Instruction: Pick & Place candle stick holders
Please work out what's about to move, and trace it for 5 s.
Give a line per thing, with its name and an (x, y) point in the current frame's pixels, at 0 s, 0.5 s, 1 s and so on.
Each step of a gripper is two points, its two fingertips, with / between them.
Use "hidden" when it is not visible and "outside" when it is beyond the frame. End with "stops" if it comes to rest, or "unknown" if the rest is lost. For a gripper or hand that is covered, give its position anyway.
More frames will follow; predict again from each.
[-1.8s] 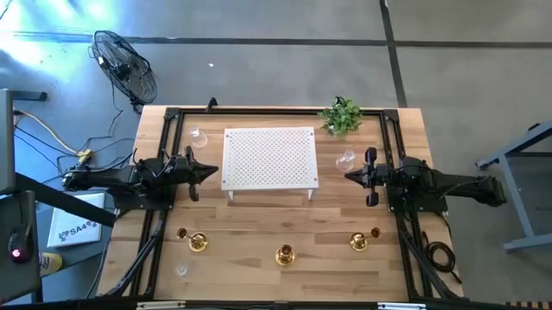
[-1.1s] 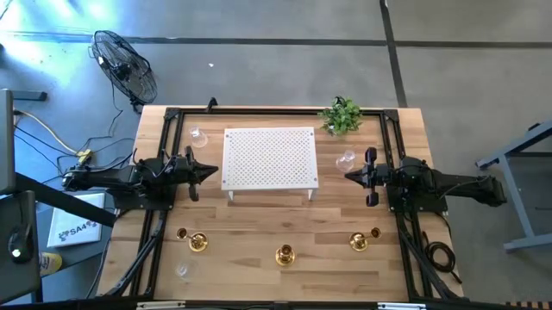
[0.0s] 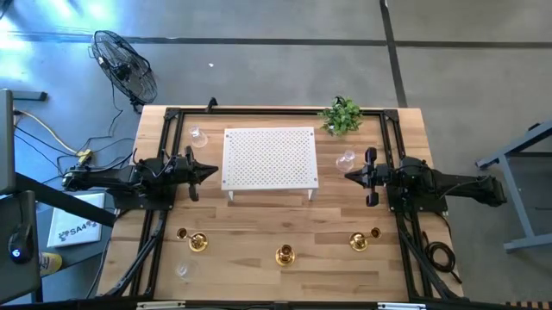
robot's right gripper: (344, 176)/(344, 176) (344, 176)/(344, 176) (344, 176)/(344, 176) (344, 174)/(344, 174) (347, 162)/(347, 162) (347, 161)/(348, 156) (348, 157)/(354, 146) (343, 153)/(350, 144) (347, 156)/(358, 151) (343, 161)/(353, 154) (340, 164)/(349, 156)

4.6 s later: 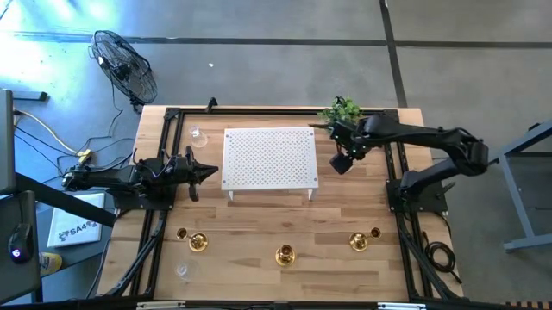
clear glass candlestick holder: (346, 161) (346, 161) (346, 161) (346, 161) (346, 161) (346, 161) (346, 161) (346, 161) (343, 148) (336, 121) (315, 128)
robot's right gripper: (343, 162)/(352, 155) (340, 164)/(349, 156) (339, 161)/(348, 153) (339, 162)/(348, 154) (339, 162)/(348, 154) (340, 166)/(348, 158) (344, 161)/(346, 159) (348, 159)/(349, 159) (352, 149)/(353, 149) (341, 121)/(341, 121) (308, 129)/(309, 128)

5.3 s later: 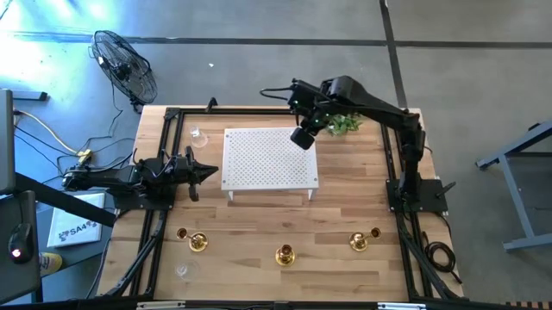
robot's right gripper: (306, 130)/(307, 129) (306, 136)/(306, 135) (300, 138)/(301, 136) (297, 138)/(299, 136) (293, 140)/(297, 133) (290, 140)/(294, 131) (295, 143)/(298, 134) (340, 161)/(343, 153) (350, 180)/(353, 172) (337, 209)/(340, 200) (319, 245)/(321, 235)

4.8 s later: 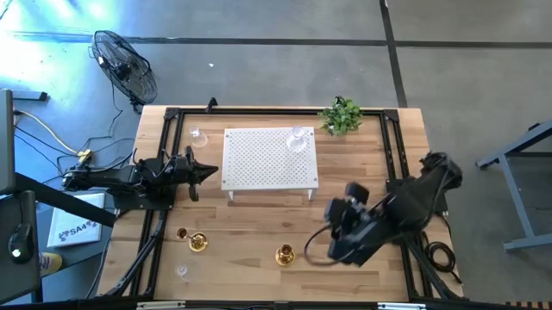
robot's left gripper: (218, 169)/(218, 169) (218, 169)/(218, 169) (218, 169)/(218, 169) (219, 174)/(219, 174) (213, 179)/(213, 180) stops
robot's right gripper: (325, 228)/(327, 218) (312, 258)/(314, 248) (303, 261)/(306, 251) (297, 262)/(301, 254) (293, 265)/(298, 257) (291, 263)/(296, 256) (290, 259)/(295, 252) (289, 257)/(295, 250) (287, 255)/(293, 249) (283, 254)/(288, 247) (283, 252)/(287, 246)

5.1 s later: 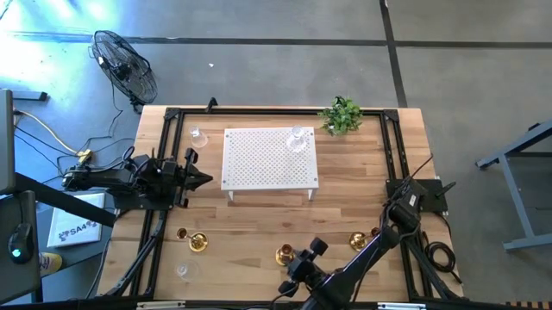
brass candlestick holder: (285, 255) (287, 248) (289, 242) (288, 239) (282, 233) (269, 230) (256, 230) (248, 232) (243, 234) (241, 230) (237, 227)
robot's left gripper: (212, 179)/(212, 179) (214, 180)/(214, 180) (210, 190)/(210, 190) (210, 187)/(207, 193) (204, 190)/(197, 201) (207, 189)/(200, 200) (219, 200)/(211, 211) (231, 214)/(221, 225) (244, 215)/(237, 227) (242, 221)/(233, 232) (242, 221)/(233, 232)
robot's right gripper: (283, 250)/(286, 246) (285, 248)/(285, 248) (285, 242)/(285, 242) (282, 238)/(282, 238) (278, 233)/(278, 232) (264, 230)/(265, 230) (249, 231)/(249, 231) (242, 234)/(242, 234) (239, 237)/(239, 237) (236, 232)/(236, 231) (231, 228)/(231, 228)

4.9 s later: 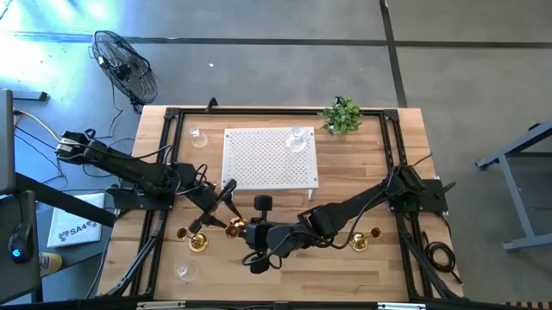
brass candlestick holder: (237, 227) (235, 224) (234, 222) (233, 219) (233, 221) (233, 221) (235, 217) (236, 212) (238, 208) (238, 174) (237, 140)
robot's left gripper: (242, 221)/(233, 232) (242, 220)/(233, 231) (245, 215)/(238, 227) (244, 218)/(239, 225) (240, 224)/(239, 224) (240, 223)/(240, 223) (241, 222)/(241, 223) (243, 218)/(243, 218) (245, 209)/(245, 210) (244, 182)/(244, 183) (245, 137)/(245, 138)
robot's right gripper: (232, 229)/(232, 229) (229, 220)/(229, 220) (229, 221)/(229, 221) (229, 221)/(229, 221) (229, 221)/(229, 221) (229, 220)/(230, 214) (238, 221)/(241, 208) (252, 233)/(256, 220) (271, 240)/(276, 228) (273, 241)/(278, 228) (274, 236)/(280, 224)

